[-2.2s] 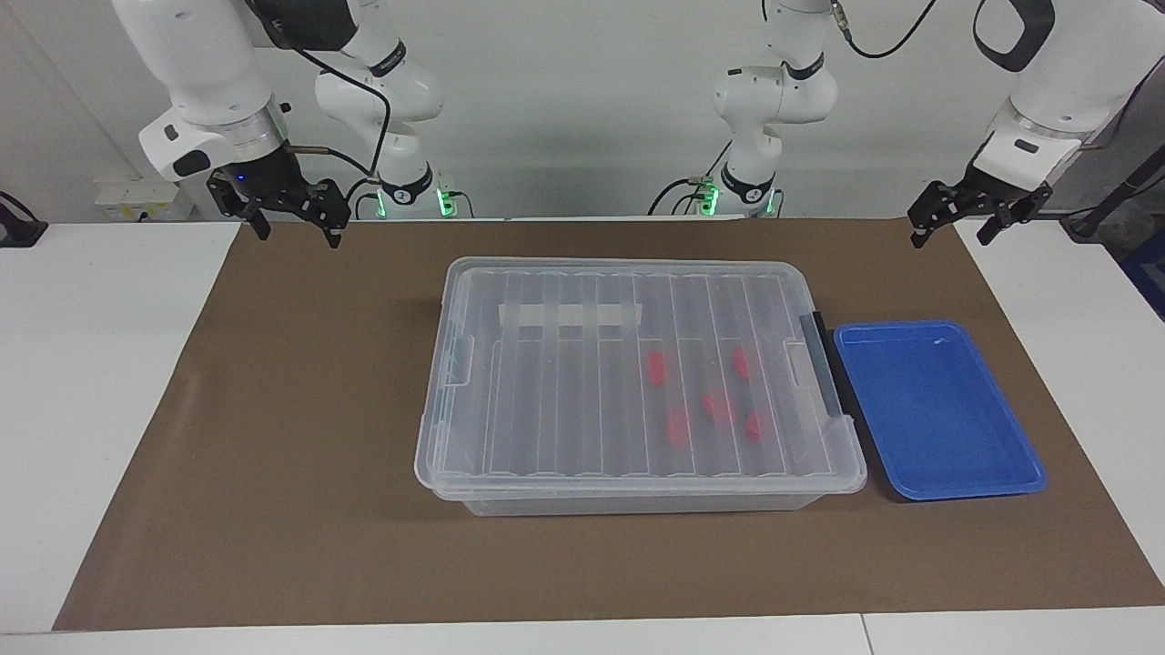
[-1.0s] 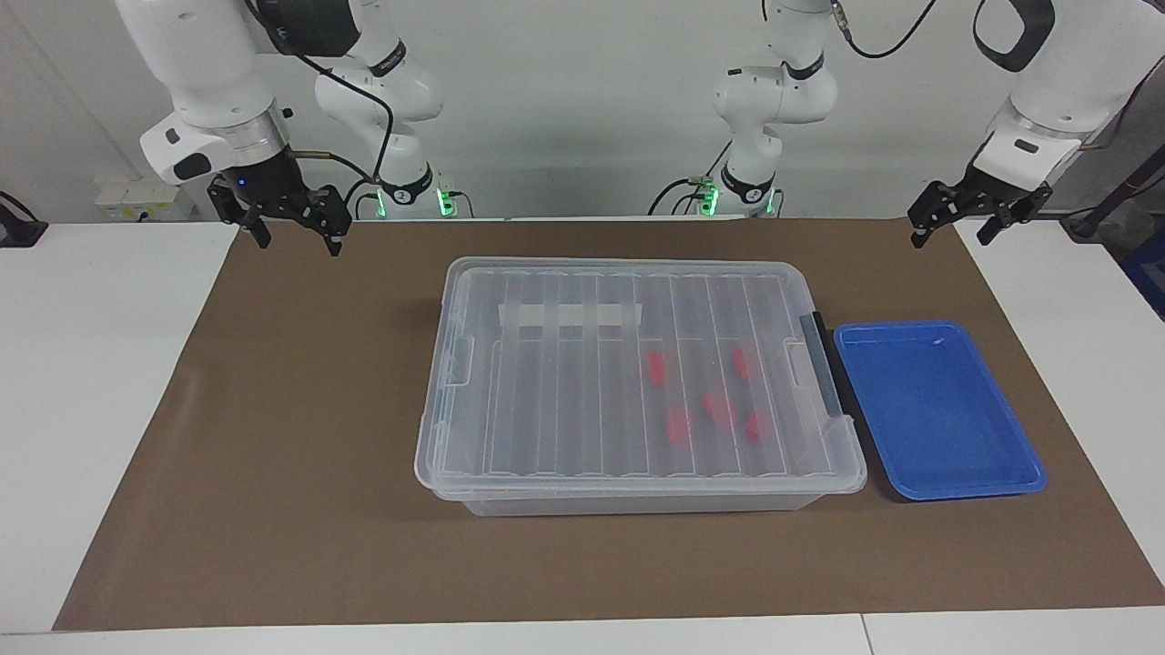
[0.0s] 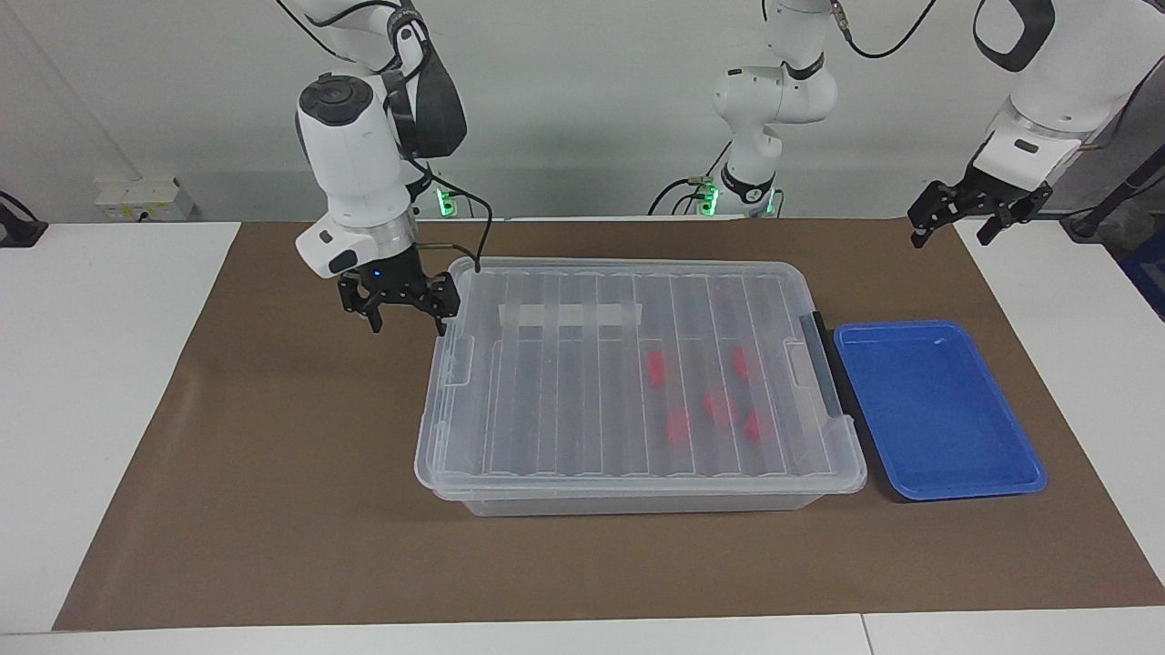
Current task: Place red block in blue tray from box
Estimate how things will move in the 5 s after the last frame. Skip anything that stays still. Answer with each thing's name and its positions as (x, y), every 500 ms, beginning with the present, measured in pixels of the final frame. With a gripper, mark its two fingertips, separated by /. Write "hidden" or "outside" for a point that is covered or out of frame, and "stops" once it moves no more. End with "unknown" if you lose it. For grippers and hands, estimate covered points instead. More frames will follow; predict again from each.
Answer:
clear plastic box lid: (633, 375) (633, 375) (632, 375) (609, 375) (596, 375) (541, 375) (488, 373) (474, 373) stops
robot's left gripper: (922, 242)/(983, 238) (922, 242)/(983, 238) (922, 242)/(983, 238) (922, 242)/(983, 238) (916, 241)/(978, 238) (854, 268)/(904, 251) (754, 363)/(799, 341) (700, 414)/(739, 393) (709, 423)/(747, 402) (709, 424)/(745, 405) (719, 422)/(734, 415)
robot's right gripper: (379, 328)/(439, 331) (400, 344)/(458, 346) (393, 347)/(452, 346) (366, 355)/(426, 349) (324, 363)/(385, 353) (270, 369)/(332, 351) (245, 371)/(306, 347) (239, 371)/(301, 347) (239, 369)/(300, 344) (241, 328)/(307, 313) (264, 302)/(330, 299)

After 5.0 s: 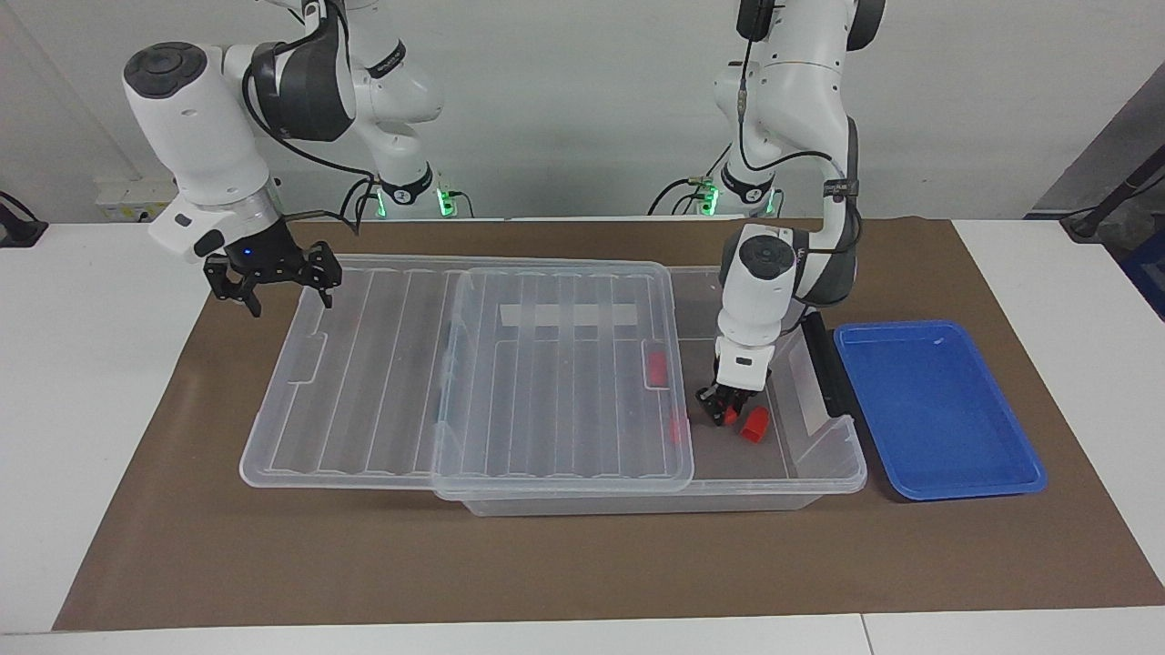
clear plastic box lid: (473, 373) (473, 373) (473, 373) (473, 373) (473, 373) (473, 373) (473, 373) (473, 373) (473, 373) (484, 373) (519, 373)
red block: (726, 411) (741, 383) (820, 346) (968, 323) (974, 345) (917, 377) (905, 378) (901, 377) stops
robot's left gripper: (719, 422)/(734, 415) (735, 396)/(750, 387) (822, 324)/(841, 316) (984, 329)/(1006, 327) (938, 376)/(958, 377) (902, 383)/(921, 384) (897, 383)/(915, 385) (891, 383)/(909, 384) (886, 374)/(933, 378) (923, 304)/(977, 305) (919, 280)/(976, 280)
robot's right gripper: (264, 302)/(330, 299) (265, 282)/(331, 283) (261, 258)/(327, 262) (267, 252)/(332, 255) (268, 252)/(333, 254) (268, 252)/(333, 254) (265, 256)/(330, 259) (258, 303)/(292, 307) (256, 363)/(257, 363) (273, 371)/(274, 371) (317, 363)/(318, 363)

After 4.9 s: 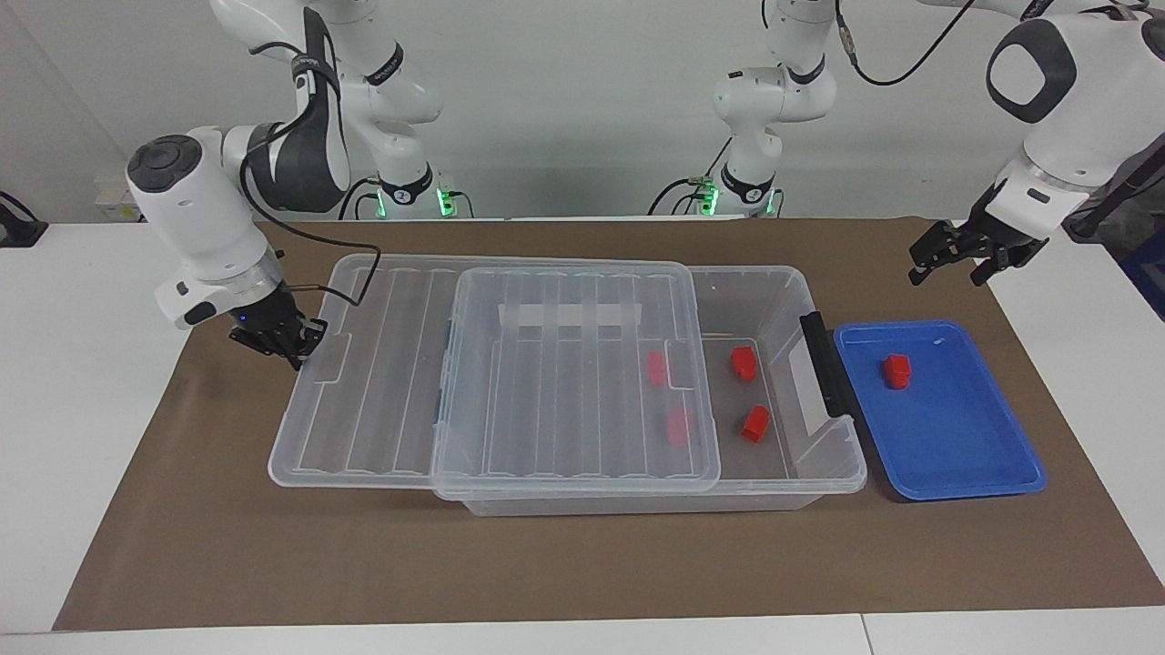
clear plastic box lid: (499, 373) (569, 375) (601, 375) (624, 375) (633, 375) stops
robot's left gripper: (919, 279)/(977, 279) (925, 273)/(983, 273) (896, 226)/(956, 223) (877, 246)/(936, 242) (860, 240)/(923, 237) (870, 238)/(933, 235) stops
robot's right gripper: (301, 366)/(301, 366) (367, 353)/(368, 353) (410, 344)/(410, 344) (426, 340)/(427, 339) (423, 337)/(423, 337) (351, 309)/(357, 309) (290, 278)/(345, 283) (267, 264)/(332, 272) (266, 253)/(331, 261) (258, 238)/(321, 247) (262, 237)/(325, 246)

